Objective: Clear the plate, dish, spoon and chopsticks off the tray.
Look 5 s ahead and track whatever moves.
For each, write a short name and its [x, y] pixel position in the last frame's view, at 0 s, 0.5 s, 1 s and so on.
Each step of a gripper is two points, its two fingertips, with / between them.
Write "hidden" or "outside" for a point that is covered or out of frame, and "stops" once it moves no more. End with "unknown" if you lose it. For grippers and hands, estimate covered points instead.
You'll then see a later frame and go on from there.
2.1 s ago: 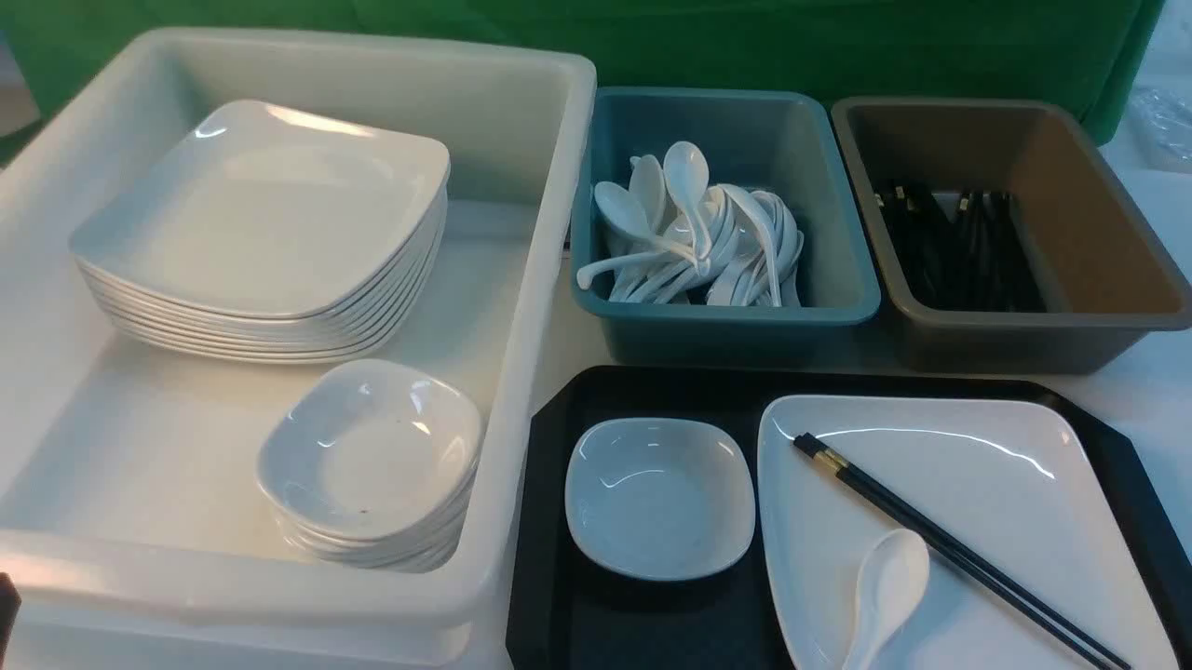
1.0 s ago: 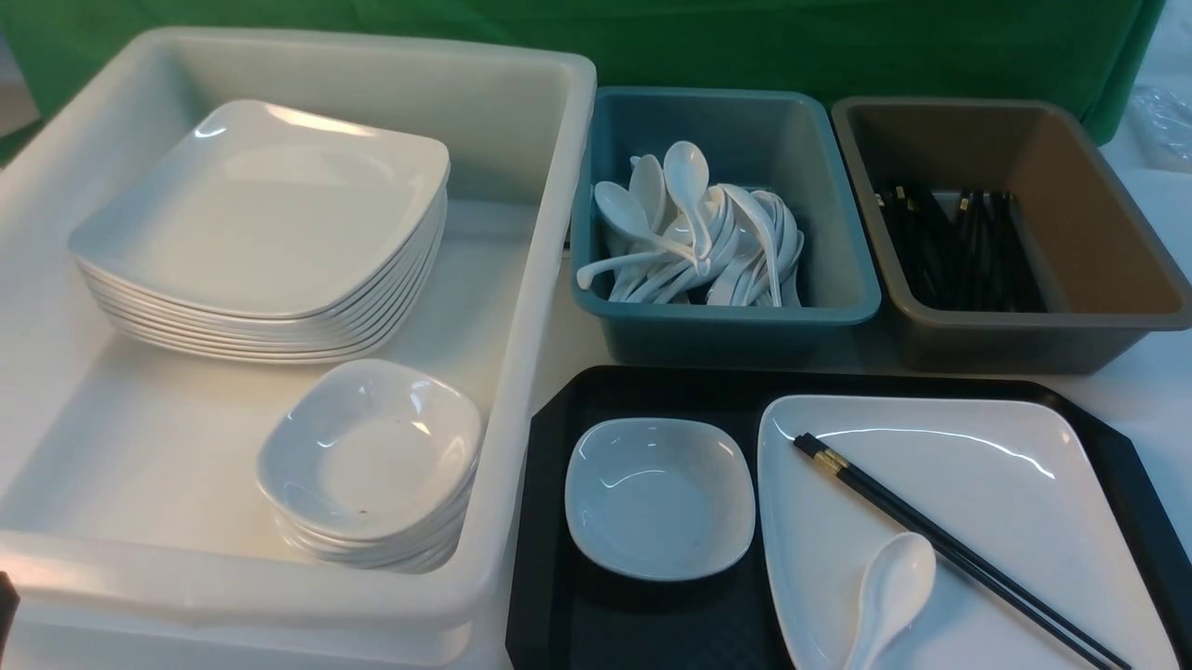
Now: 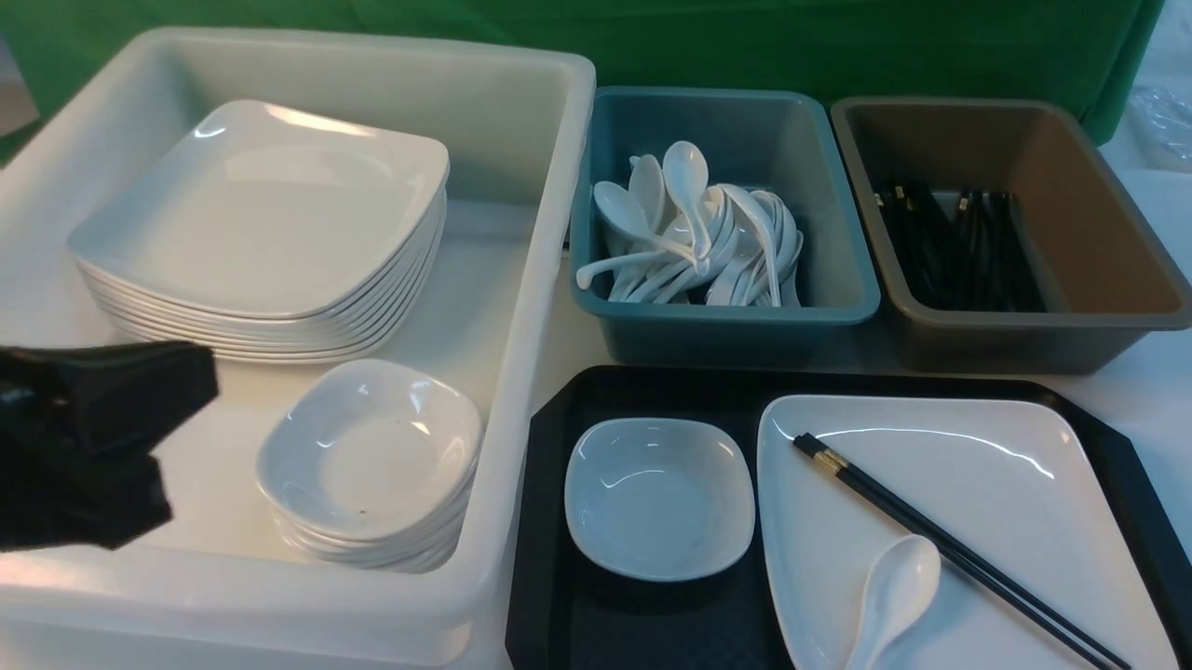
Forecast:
black chopsticks with gold bands: [963, 555] [963, 555] [963, 555] [964, 553] [965, 552] [967, 551] [977, 487] [987, 423] [1013, 156] [968, 215] [960, 253]
robot's left gripper: [209, 369]/[210, 370] [340, 366]/[341, 367] [388, 332]/[389, 333] [334, 366]/[335, 367] [327, 355]/[328, 356] [326, 353]/[327, 354] [327, 358]/[328, 359] [306, 269]/[307, 270] [249, 42]/[251, 43] [257, 80]/[258, 81] [293, 158]/[295, 160]
robot's right gripper: outside outside [1094, 529]/[1119, 517] [993, 550]/[1036, 519] [950, 571]/[995, 536] [948, 561]/[984, 531] [969, 568]/[982, 557] [981, 439]/[996, 427] [998, 129]/[1017, 128] [962, 180]/[1019, 184] [989, 432]/[1033, 431]

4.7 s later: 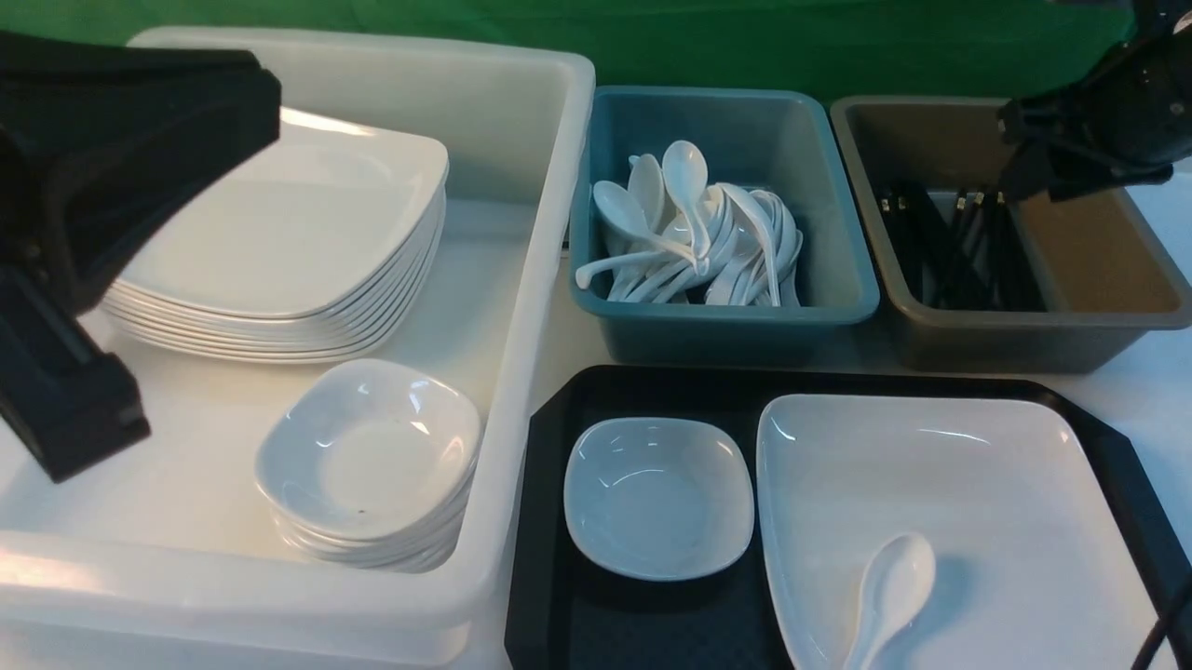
white soup spoon: [888, 607] [888, 607] [888, 607] [889, 607] [891, 607] [892, 607] [870, 592] [859, 467] [815, 262] [793, 187] [790, 192]
robot's left gripper: [262, 95]/[263, 96] [296, 163]/[297, 165] [297, 166]/[298, 167] [298, 169]/[299, 170] [298, 169]/[299, 170] [300, 175]/[302, 176] [303, 181]/[304, 182] [290, 139]/[292, 140] [293, 148]/[294, 150] [295, 190]/[296, 192] [297, 225]/[298, 227]
robot's right gripper: [1001, 191]/[1045, 192] [929, 626]/[998, 624] [807, 649]/[892, 655] [856, 622]/[901, 623] [844, 606]/[892, 603] [849, 617]/[930, 619] [859, 651]/[913, 652] [856, 540]/[883, 537] [803, 97]/[843, 105] [855, 155]/[887, 151] outside/[910, 652]

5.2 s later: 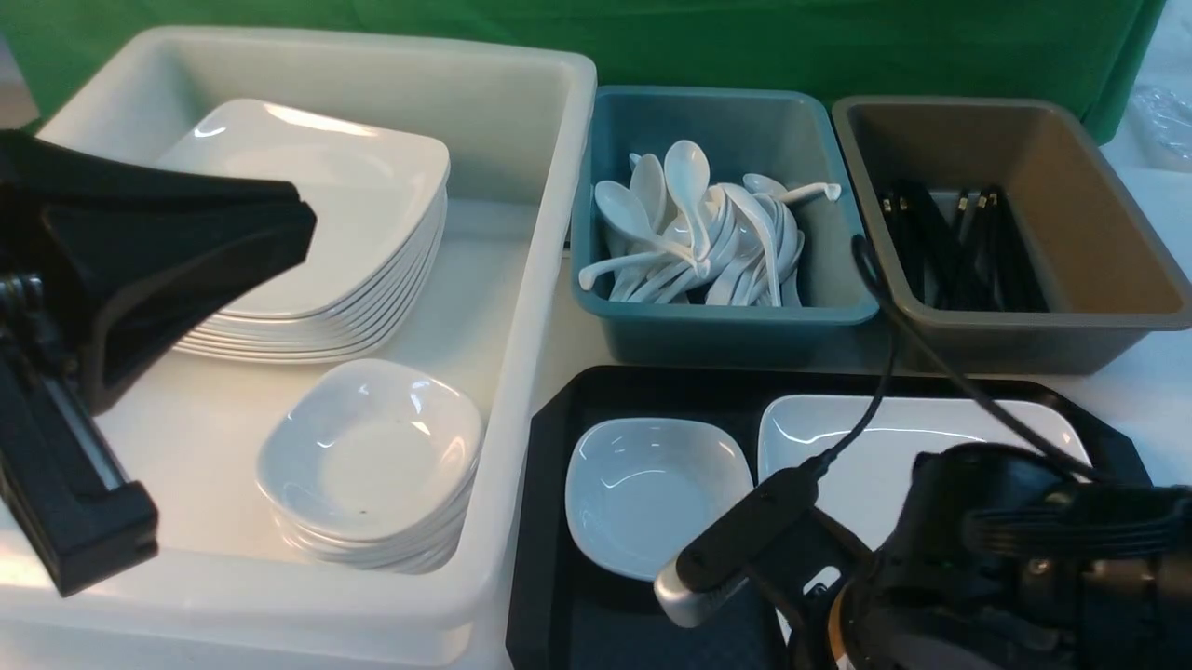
large white square plate: [956, 543] [956, 543] [961, 538] [978, 530] [972, 467] [754, 149] [261, 149] [214, 177] [246, 194] [259, 201] [259, 201]
robot's left gripper: [297, 225]/[298, 227] [306, 249]/[307, 251] [312, 254]/[313, 255] [313, 255]/[314, 256] [299, 238]/[300, 239] outside outside outside outside outside [50, 454]/[51, 455]
robot's right gripper: outside outside/[840, 644] outside/[833, 643] [842, 624]/[857, 608] [904, 535]/[914, 526] [750, 213]/[760, 198] [263, 140]/[263, 125] [285, 255]/[283, 244] [264, 264]/[264, 220] [278, 262]/[308, 182] [586, 75]/[589, 71]

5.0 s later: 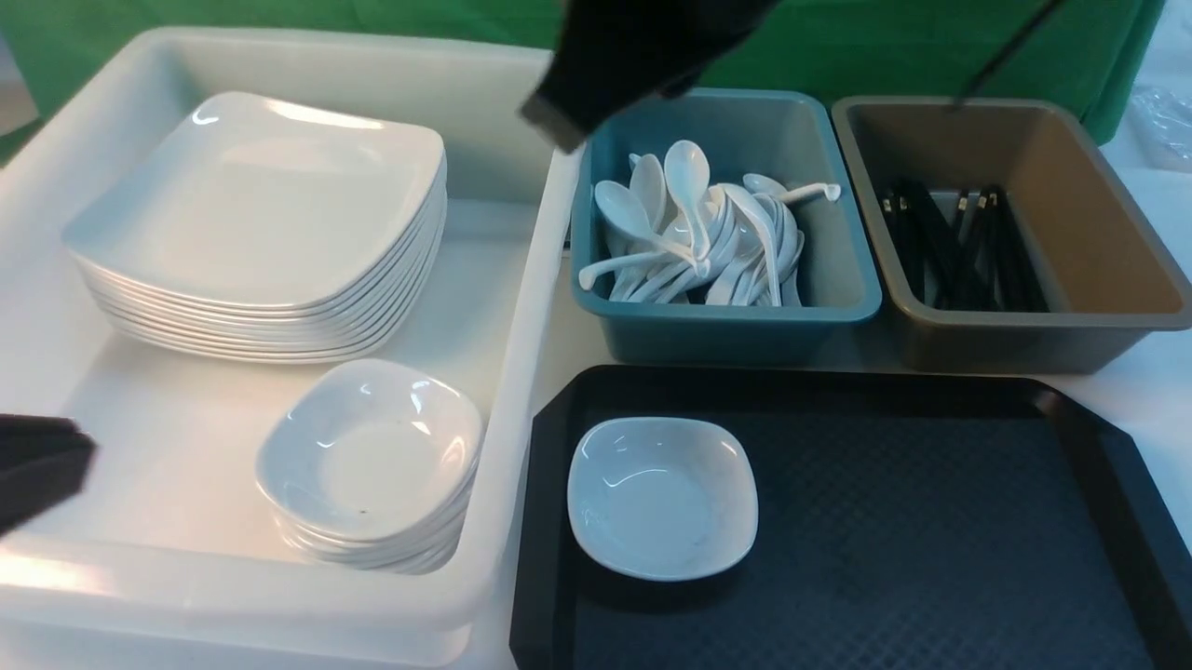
small white dish: [661, 499] [661, 499] [661, 499] [662, 493] [663, 465] [717, 242] [369, 452] stops
robot's left gripper: [50, 454]/[51, 455] [579, 518]/[579, 519] [743, 509]/[779, 559] [716, 520]/[755, 574] [725, 531]/[739, 552] [732, 346]/[736, 352] [373, 421]/[375, 427] [397, 430]/[405, 457] [344, 365]/[385, 457] [165, 337]/[170, 342] [108, 398]/[110, 399]
robot's right gripper: [586, 75]/[589, 71] [1167, 454]/[1172, 451] outside outside outside outside outside outside outside outside outside

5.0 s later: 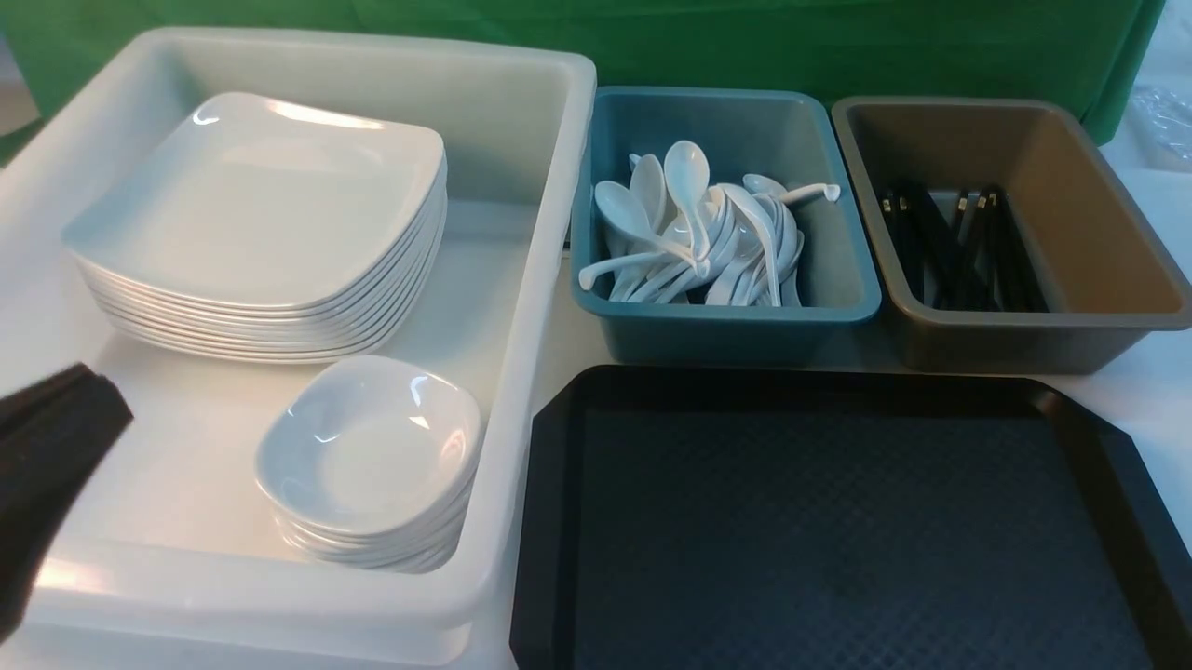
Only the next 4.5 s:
robot's left gripper: [108, 398]/[110, 399] [171, 476]/[173, 478] [173, 480]/[175, 481] [174, 482]/[176, 484] [174, 482]/[176, 484] outside outside stops

